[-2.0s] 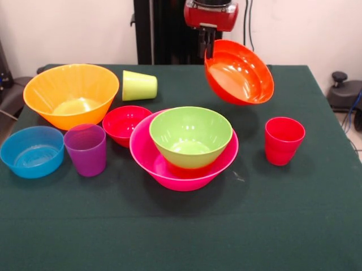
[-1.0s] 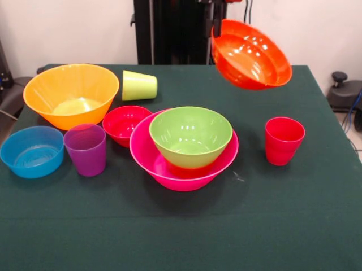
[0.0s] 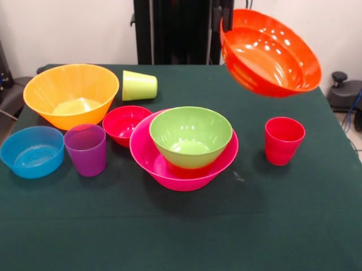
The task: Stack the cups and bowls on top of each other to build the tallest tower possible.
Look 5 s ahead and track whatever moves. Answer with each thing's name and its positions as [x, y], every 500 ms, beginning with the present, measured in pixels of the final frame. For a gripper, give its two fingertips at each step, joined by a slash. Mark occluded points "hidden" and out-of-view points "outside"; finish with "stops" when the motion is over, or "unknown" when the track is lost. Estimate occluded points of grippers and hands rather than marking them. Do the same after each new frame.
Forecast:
dark orange bowl: [270, 53] [258, 76] [239, 94] [227, 101] [233, 100] [221, 104] [183, 112] [180, 112] [189, 104] [191, 89] [195, 86]
gripper: [223, 31]/[223, 31] [206, 57]/[206, 57] [190, 77]/[190, 77] [178, 85]/[178, 85] [185, 84]/[185, 84] [169, 90]/[169, 90] [135, 98]/[135, 98] [135, 98]/[135, 98] [146, 91]/[146, 91] [148, 77]/[148, 77] [152, 74]/[152, 74]

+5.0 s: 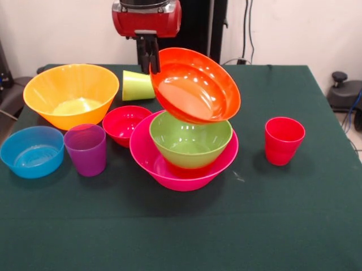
dark orange bowl: [195, 86] [199, 95] [199, 101] [198, 105] [201, 113] [203, 117] [202, 119] [198, 120] stops
gripper: [153, 74]/[153, 74] [157, 83]/[157, 83] [157, 90]/[157, 90] [157, 93]/[157, 93] [161, 102]/[161, 102] [164, 108]/[164, 108] [161, 111]/[161, 111] [158, 114]/[158, 114] [157, 117]/[157, 117] [169, 119]/[150, 119] [174, 121]/[155, 122]

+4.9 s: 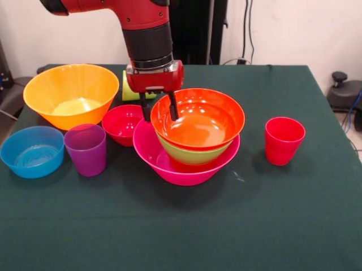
gripper: [173, 120]/[154, 121] [172, 121]/[153, 121] [165, 118]/[145, 118] [153, 106]/[131, 106] [148, 84]/[125, 84] [162, 69]/[138, 69] [184, 62]/[159, 63] [177, 62]/[152, 62] [177, 72]/[152, 72] [162, 95]/[139, 95] [147, 99]/[125, 99]

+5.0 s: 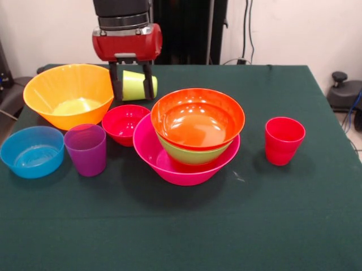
gripper: [147, 99]/[125, 99] [140, 94]/[118, 93] [128, 95]/[107, 94] [120, 101]/[99, 100] [121, 105]/[100, 104] [124, 110]/[103, 110] [126, 110]/[105, 110] [119, 111]/[97, 110] [92, 119]/[69, 119] [80, 127]/[56, 128] [76, 138]/[53, 138]

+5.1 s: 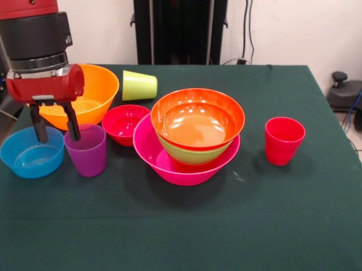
gripper: [75, 141]/[52, 141] [71, 146]/[49, 147] [58, 147]/[36, 147] [47, 147]/[25, 147] [42, 146]/[21, 144] [49, 148]/[30, 146] [55, 149]/[37, 147] [57, 150]/[39, 148] [57, 149]/[38, 147] [47, 145]/[27, 143] [48, 146]/[28, 144]

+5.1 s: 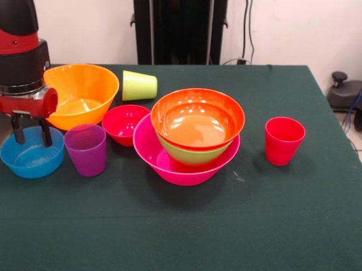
blue bowl: [33, 152] [33, 152] [33, 152] [33, 152] [33, 152] [33, 151] [33, 150] [27, 151] [27, 151] [23, 151] [24, 151]
purple cup: [86, 150] [86, 150] [86, 150] [86, 150] [86, 150] [87, 150] [92, 148] [92, 142] stops
gripper: [48, 146]/[29, 144] [50, 148]/[30, 145] [51, 150]/[32, 148] [55, 156]/[35, 154] [53, 157]/[33, 155] [61, 161]/[42, 159] [70, 167]/[51, 165] [67, 164]/[49, 163] [67, 165]/[49, 163] [57, 162]/[56, 162] [58, 162]/[57, 162]

